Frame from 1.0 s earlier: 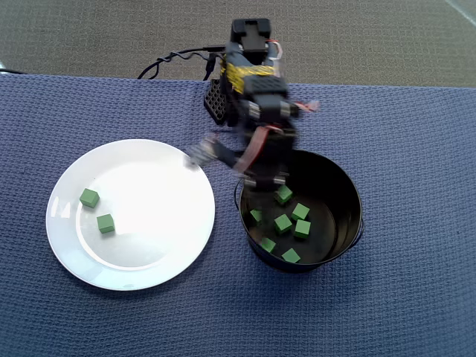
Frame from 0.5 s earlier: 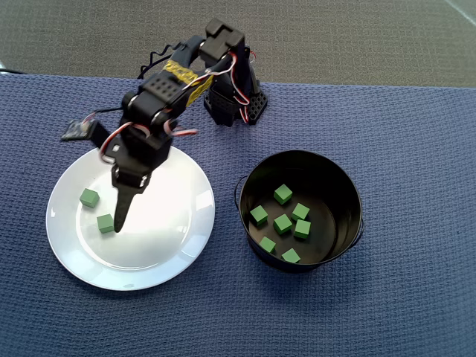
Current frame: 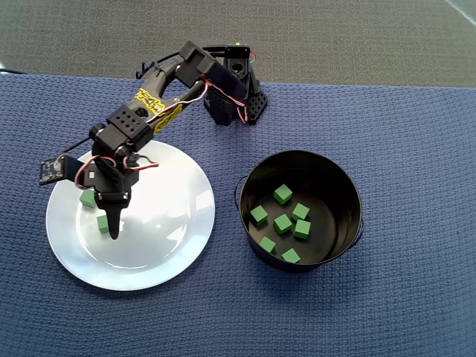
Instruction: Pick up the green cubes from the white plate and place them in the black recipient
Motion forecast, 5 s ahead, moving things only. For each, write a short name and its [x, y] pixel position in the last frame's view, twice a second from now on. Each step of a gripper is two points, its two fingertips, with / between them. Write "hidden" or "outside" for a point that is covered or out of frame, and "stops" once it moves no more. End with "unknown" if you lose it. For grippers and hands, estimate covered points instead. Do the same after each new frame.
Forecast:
green cube: [106, 224] [106, 224] [105, 223] [103, 219] [164, 201] [285, 202] [293, 220] [295, 224] stops
gripper: [115, 206]/[116, 231] [109, 213]/[115, 236] [106, 217]/[110, 234] [103, 217]/[103, 220] [159, 198]/[158, 200] [280, 198]/[281, 200] [276, 199]/[288, 223] [132, 189]/[130, 193] [93, 184]/[86, 193] [89, 189]/[76, 204] [88, 193]/[78, 204]

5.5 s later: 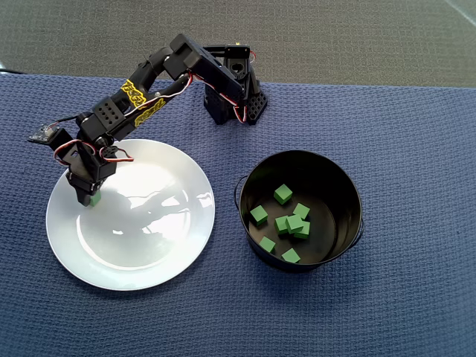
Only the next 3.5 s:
green cube: [91, 197] [126, 198] [230, 192] [311, 219] [320, 240] stops
gripper: [93, 197]/[92, 199] [101, 191]/[99, 193] [234, 201]/[234, 202] [293, 188]/[300, 207] [230, 178]/[230, 179] [219, 157]/[219, 157] stops

